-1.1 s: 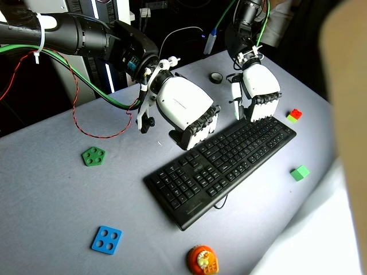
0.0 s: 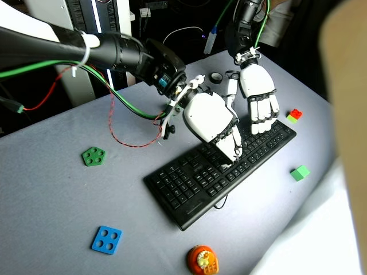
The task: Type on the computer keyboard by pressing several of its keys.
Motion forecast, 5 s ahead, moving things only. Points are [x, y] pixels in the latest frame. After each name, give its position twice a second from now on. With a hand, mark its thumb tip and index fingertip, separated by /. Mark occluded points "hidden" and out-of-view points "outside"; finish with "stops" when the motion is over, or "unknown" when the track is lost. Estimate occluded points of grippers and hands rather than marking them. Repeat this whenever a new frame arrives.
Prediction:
left white robot hand: [227, 135]/[238, 156] [232, 138]/[242, 152] [234, 140]/[247, 154] [234, 140]/[246, 155] [232, 139]/[244, 156] [230, 136]/[244, 153] [221, 134]/[237, 153] [211, 133]/[228, 154] [210, 131]/[227, 150] stops
right white robot hand: [229, 115]/[254, 133] [230, 113]/[250, 132] [229, 113]/[250, 132] [229, 114]/[250, 133] [229, 114]/[253, 133] [233, 112]/[260, 131] [232, 118]/[261, 134] [231, 127]/[261, 139] [232, 126]/[266, 137] [230, 124]/[264, 140] [231, 125]/[265, 141]

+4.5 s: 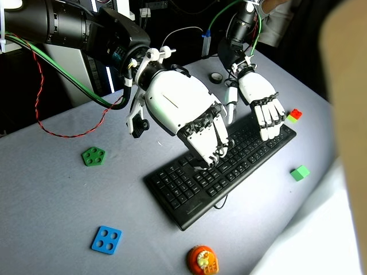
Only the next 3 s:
left white robot hand: [211, 130]/[228, 149] [211, 129]/[229, 148] [212, 128]/[230, 147] [212, 127]/[231, 146] [208, 127]/[224, 141] [204, 126]/[217, 137] [201, 126]/[211, 134]
right white robot hand: [230, 124]/[264, 140] [231, 125]/[265, 141] [231, 127]/[266, 141] [232, 128]/[267, 142] [244, 121]/[272, 129] [256, 114]/[277, 117] [266, 108]/[281, 107]

